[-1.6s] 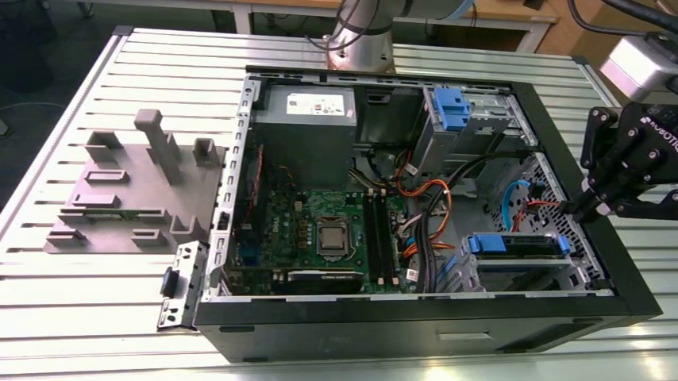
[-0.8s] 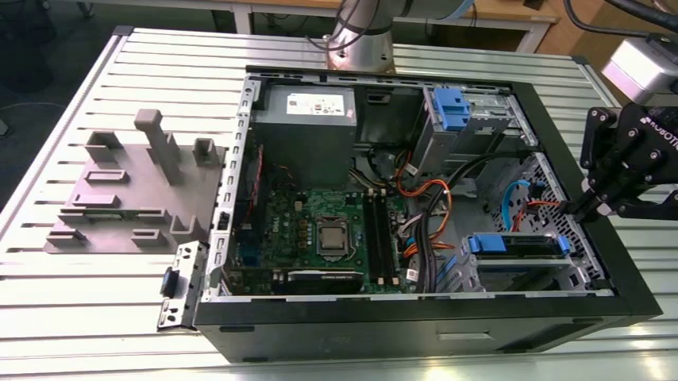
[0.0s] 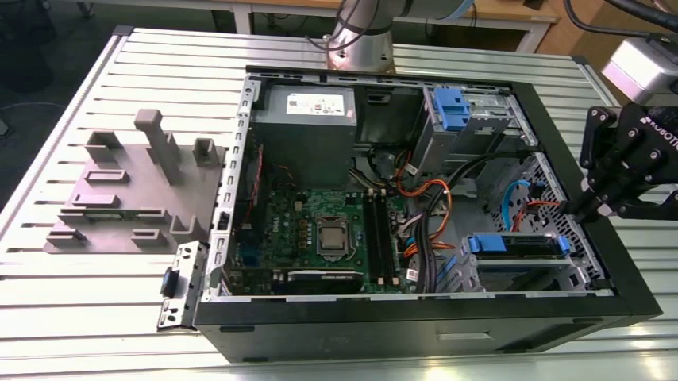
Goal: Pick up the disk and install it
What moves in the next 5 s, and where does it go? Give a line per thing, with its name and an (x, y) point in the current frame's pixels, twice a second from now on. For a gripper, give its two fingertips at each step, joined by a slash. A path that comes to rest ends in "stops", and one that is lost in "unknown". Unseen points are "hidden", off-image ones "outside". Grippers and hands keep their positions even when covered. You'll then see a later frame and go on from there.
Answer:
gripper: (579, 213)/(584, 219) (576, 207)/(588, 225) (576, 208)/(590, 225) (575, 206)/(589, 223) (570, 198)/(584, 215) (566, 191)/(579, 206) stops

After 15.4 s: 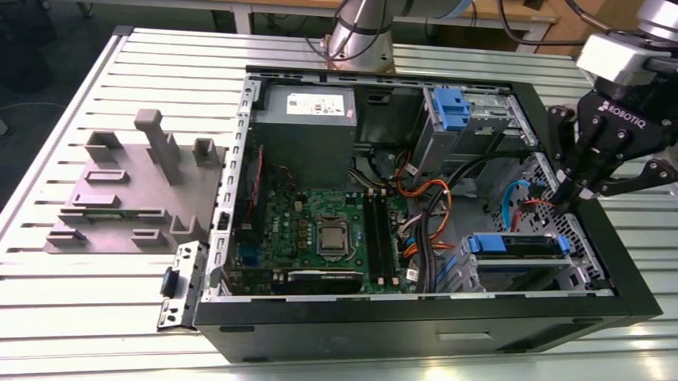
black SATA power connector with orange wires: (557, 210) (556, 214) (555, 218) (554, 219) (553, 220) (553, 220) (552, 221) stops
gripper: (561, 204)/(566, 208) (559, 209)/(564, 213) (559, 215)/(564, 219) (557, 217)/(562, 221) (557, 217)/(562, 221) (557, 217)/(562, 221) stops

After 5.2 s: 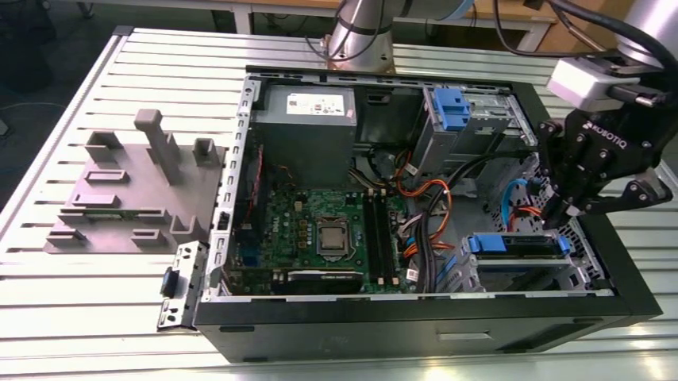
black SATA power connector with orange wires: (547, 223) (540, 225) (538, 226) stops
gripper: (551, 220)/(555, 224) (542, 221)/(547, 225) (541, 223)/(546, 227) stops

